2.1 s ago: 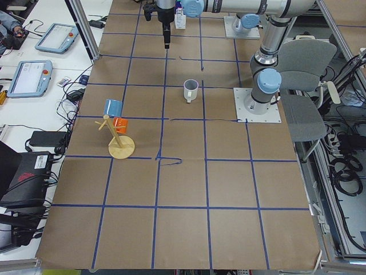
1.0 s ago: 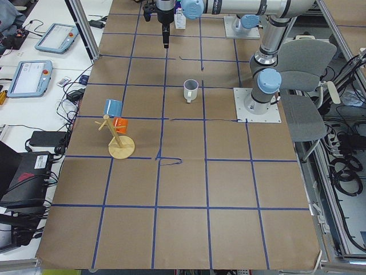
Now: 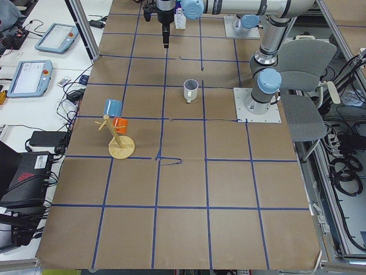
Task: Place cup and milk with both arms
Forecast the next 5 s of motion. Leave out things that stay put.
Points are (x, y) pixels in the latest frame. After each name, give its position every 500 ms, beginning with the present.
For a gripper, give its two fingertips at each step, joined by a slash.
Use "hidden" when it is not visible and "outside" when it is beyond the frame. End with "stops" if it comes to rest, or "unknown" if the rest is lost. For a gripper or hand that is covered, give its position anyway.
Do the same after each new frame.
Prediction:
white mug: (191, 91) (191, 91) (191, 91) (191, 91) (191, 91) (191, 91) (191, 91) (190, 89) (186, 83) (185, 68) (187, 57)
robot's left gripper: (167, 49)/(167, 37) (167, 49)/(167, 37) (167, 49)/(167, 38) (168, 50)/(168, 38) (175, 58)/(175, 47) (190, 76)/(190, 66) (193, 84)/(193, 75) (194, 83)/(194, 80) (187, 77)/(187, 77) (187, 59)/(187, 59) (188, 45)/(188, 45)
robot's right gripper: outside outside outside outside outside outside outside outside (176, 3)/outside (177, 3)/outside (178, 6)/outside

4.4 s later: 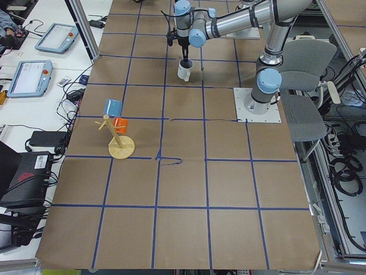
white mug: (185, 69) (187, 59) (188, 52) stops
blue and white milk carton: (180, 14) (180, 14) (180, 14) (180, 14) (180, 14) (180, 14) (180, 14) (180, 14) (176, 15) (176, 19) (179, 26)
robot's left gripper: (186, 62)/(186, 61) (188, 46)/(188, 46) (189, 45)/(189, 44) (187, 44)/(186, 39) (174, 45)/(175, 35) (168, 50)/(169, 39) (174, 48)/(174, 37) (172, 46)/(173, 35) (169, 44)/(170, 33) (167, 43)/(168, 32) (165, 42)/(166, 31)
robot's right gripper: (177, 3)/outside (178, 5)/outside (177, 7)/outside (177, 6)/outside (177, 6)/(177, 0) (179, 6)/(179, 1) (179, 6)/(179, 1) (179, 5)/(179, 2) (174, 1)/outside (174, 12)/(175, 9) (179, 21)/(179, 18)

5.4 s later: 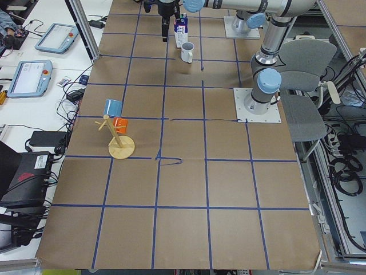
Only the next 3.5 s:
robot's right gripper: (180, 23)/(180, 20) (181, 26)/(181, 23) (180, 28)/(180, 25) (178, 26)/(178, 20) (173, 9)/(174, 1) outside outside outside

